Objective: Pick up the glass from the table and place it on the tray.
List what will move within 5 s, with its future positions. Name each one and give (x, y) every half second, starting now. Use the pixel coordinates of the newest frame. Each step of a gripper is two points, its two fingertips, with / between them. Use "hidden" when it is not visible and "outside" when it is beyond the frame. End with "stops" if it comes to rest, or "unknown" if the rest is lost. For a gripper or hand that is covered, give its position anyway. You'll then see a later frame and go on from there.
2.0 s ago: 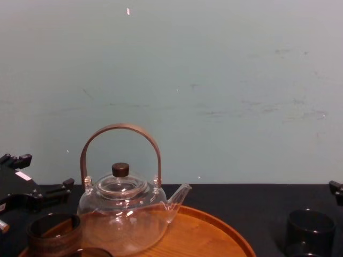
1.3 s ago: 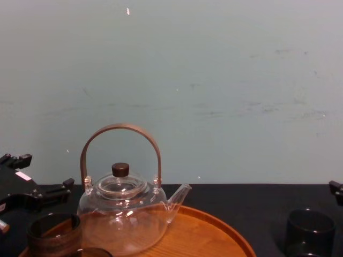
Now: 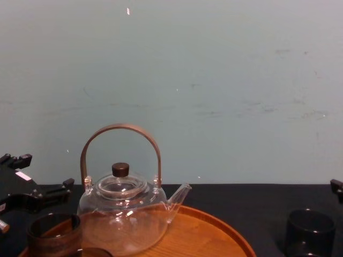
right gripper: (342, 162)/(333, 185) outside outside outside outside outside outside (333, 256)/(319, 256) (331, 256)/(317, 256) (327, 256)/(314, 256) (323, 256)/(310, 256)

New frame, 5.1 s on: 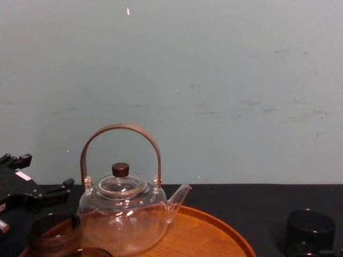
dark tinted glass: (314, 256) (314, 256) (314, 256) (298, 245) (259, 232) (212, 235) (188, 252) (182, 256) hidden hidden hidden
right gripper: (322, 255)/(310, 256) (323, 255)/(310, 256) (325, 237)/(310, 256) (307, 214)/(290, 248) (269, 199)/(251, 236) (223, 202)/(204, 242) (199, 224)/(179, 256) (191, 246)/(172, 256) (188, 255)/(170, 256) (190, 256)/(172, 256) (192, 255)/(174, 256)

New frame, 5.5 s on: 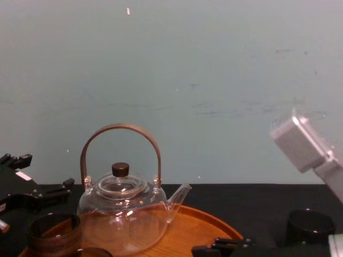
right gripper: (195, 253)/(176, 256) (240, 232)/(220, 245) (286, 210)/(265, 233) (324, 195)/(302, 227) (330, 204)/(308, 244) (335, 212)/(315, 246) (342, 212)/(316, 237) (337, 213)/(310, 236) (329, 216)/(302, 236) (320, 218)/(294, 237) (318, 221)/(290, 238)

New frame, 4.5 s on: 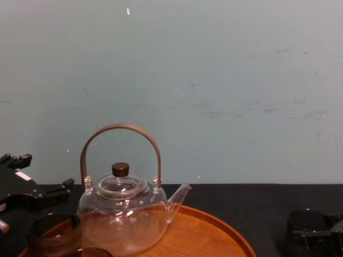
dark tinted glass: (310, 236) (310, 236) (309, 236) (295, 226) (273, 209) (251, 192) (234, 204) (219, 222) (210, 235) (210, 241) (210, 245)
right gripper: (320, 218)/(294, 237) (318, 221)/(290, 238) (318, 221)/(289, 237) (305, 210)/(277, 227) (283, 191)/(256, 211) (261, 173)/(236, 194) (243, 184)/(219, 207) (227, 202)/(204, 228) (217, 216)/(195, 243) (218, 222)/(195, 250) (218, 222)/(195, 251)

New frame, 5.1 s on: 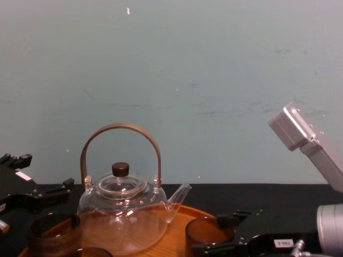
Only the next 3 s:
right gripper: (219, 222)/(195, 251) (227, 218)/(204, 250) (271, 195)/(247, 224) (316, 171)/(291, 197) (325, 171)/(302, 197) (335, 171)/(312, 197) (342, 171)/(320, 197)

